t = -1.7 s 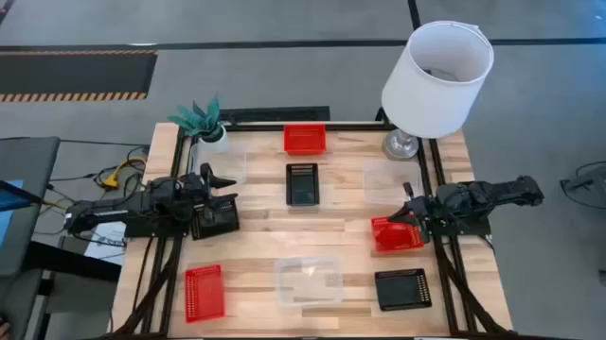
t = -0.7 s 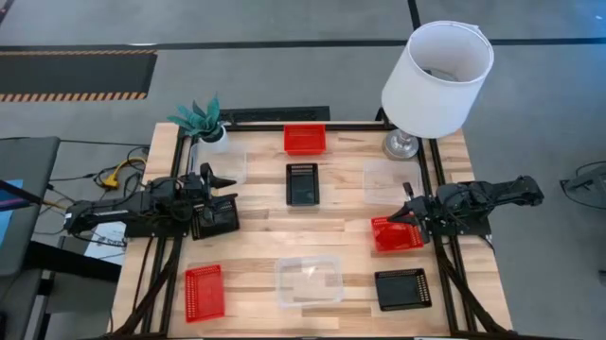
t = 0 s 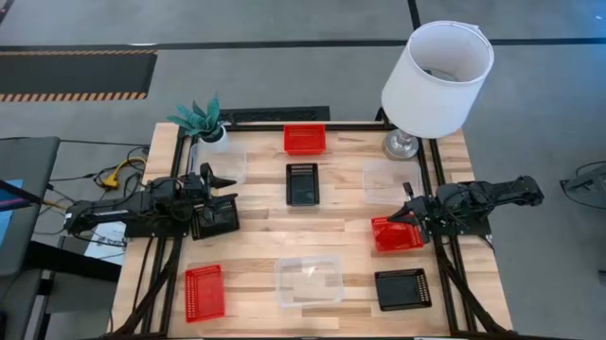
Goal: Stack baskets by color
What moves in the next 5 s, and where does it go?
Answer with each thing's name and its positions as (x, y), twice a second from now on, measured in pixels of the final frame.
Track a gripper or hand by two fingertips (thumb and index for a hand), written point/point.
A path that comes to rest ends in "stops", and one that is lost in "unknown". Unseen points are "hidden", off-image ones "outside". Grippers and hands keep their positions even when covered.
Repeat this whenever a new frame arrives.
robot's left gripper: (237, 184)/(238, 195) (237, 184)/(238, 195) (237, 185)/(237, 194) (235, 187)/(232, 196) (243, 185)/(242, 196) (251, 185)/(251, 197) (252, 186)/(251, 198) stops
robot's right gripper: (387, 221)/(386, 218) (387, 221)/(386, 218) (386, 220)/(386, 218) (391, 208)/(390, 206) (385, 182)/(385, 181) (367, 199)/(369, 188) (394, 221)/(404, 213) (407, 229)/(419, 224) (398, 229)/(409, 224) (376, 237)/(386, 233) (367, 239)/(377, 235)

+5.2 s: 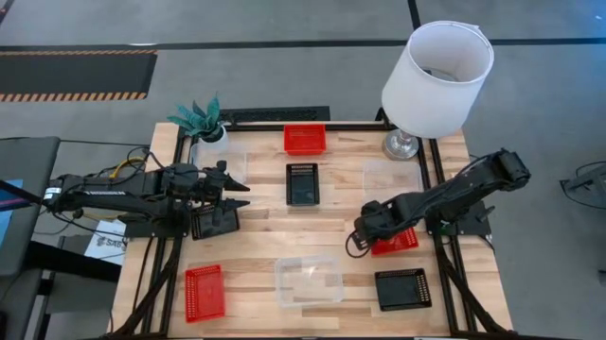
red plastic basket: (392, 235) (392, 233) (380, 236) (351, 200) (322, 163) (299, 134) (302, 133) stops
tattooed human hand: outside outside outside outside outside (340, 334)/(342, 320) (331, 321)/(336, 303) (323, 308)/(330, 286) stops
robot's left gripper: (250, 191)/(249, 202) (249, 191)/(249, 203) (248, 192)/(248, 204) (249, 191)/(249, 202) (249, 185)/(250, 197) (249, 180)/(251, 190) stops
robot's right gripper: (366, 242)/(376, 237) (367, 245)/(371, 243) (361, 244)/(362, 244) (330, 211)/(330, 210) (322, 163)/(322, 163) (312, 134)/(311, 134) (320, 124)/(320, 124) (325, 130)/(325, 130) (324, 134)/(323, 134) stops

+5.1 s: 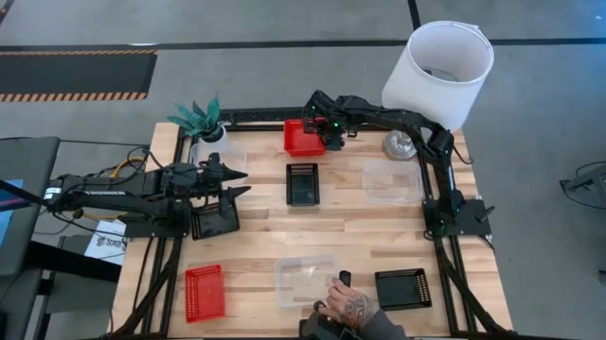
red plastic basket: (205, 293) (205, 293) (205, 293) (205, 293) (205, 293) (205, 293) (205, 293) (205, 294) (205, 296) (205, 300) (209, 309)
robot's left gripper: (248, 176)/(250, 187) (248, 176)/(250, 187) (247, 176)/(250, 187) (247, 197)/(248, 206) (237, 248)/(237, 260) (211, 258)/(212, 270) (206, 260)/(207, 272) (208, 265)/(208, 277) (210, 270)/(210, 281) (209, 275)/(209, 276) (220, 282)/(220, 282)
robot's right gripper: (325, 134)/(321, 134) (325, 135)/(316, 134) (327, 133)/(316, 130) (324, 129)/(316, 120) (325, 177)/(323, 164) (326, 227)/(324, 214) (316, 254)/(315, 240) (312, 277)/(311, 264) (311, 284)/(309, 271) (303, 287)/(302, 276) (293, 291)/(291, 279)

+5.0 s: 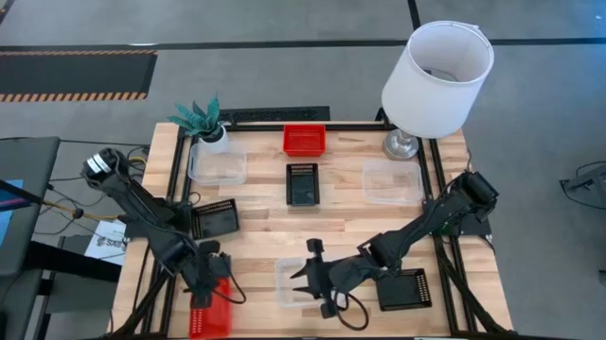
red plastic basket: (209, 309) (232, 287) (241, 278) (253, 265) (256, 258) (253, 258) (252, 260) (251, 262) (254, 264) (262, 252) (273, 197)
robot's left gripper: (220, 282)/(220, 282) (242, 262)/(242, 262) (251, 255)/(251, 255) (261, 242)/(261, 242) (260, 240)/(260, 240) (250, 241)/(250, 241) (251, 246)/(251, 246) (253, 246)/(253, 246) (259, 245)/(258, 248) (265, 222)/(262, 234) (240, 171)/(244, 189)
robot's right gripper: (293, 291)/(291, 279) (289, 290)/(284, 278) (281, 287)/(274, 278) (282, 270)/(274, 263) (284, 263)/(275, 258) (277, 252)/(270, 247) (272, 260)/(262, 256) (269, 264)/(268, 263) (274, 267)/(274, 266) (279, 255)/(279, 255) (286, 197)/(286, 197)

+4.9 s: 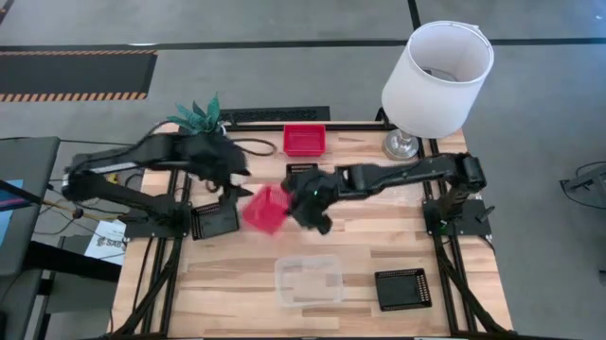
red plastic basket: (268, 209) (291, 148) (303, 125) (306, 126) (308, 129) (309, 132) (310, 133) (310, 133) (309, 137) stops
robot's right gripper: (286, 214)/(286, 214) (298, 139)/(298, 139) (301, 133)/(301, 133) (304, 136)/(304, 136) (303, 142)/(303, 142) (306, 142)/(306, 142) (307, 141)/(307, 141) (306, 144)/(306, 142) (307, 144)/(308, 139) (305, 152)/(307, 142) (321, 178)/(322, 168)

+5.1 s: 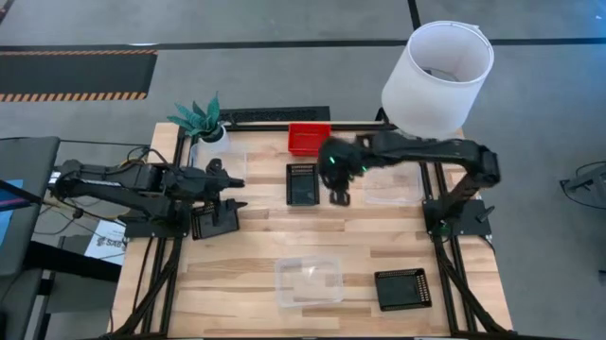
black plastic basket: (402, 289) (402, 289) (402, 289) (402, 288) (401, 288) (400, 287) (359, 264) (304, 203) (296, 171) (298, 177) (300, 178)
robot's left gripper: (245, 187)/(247, 203) (254, 204)/(253, 223) (258, 215)/(256, 233) stops
robot's right gripper: (326, 188)/(326, 179) (360, 247)/(361, 238) (383, 271)/(383, 260) (402, 279)/(401, 265) (398, 278)/(397, 267) (397, 272)/(396, 270) (363, 247)/(363, 247) (314, 188)/(314, 187) (308, 171)/(309, 171) (311, 178)/(311, 178) (315, 178)/(315, 178)

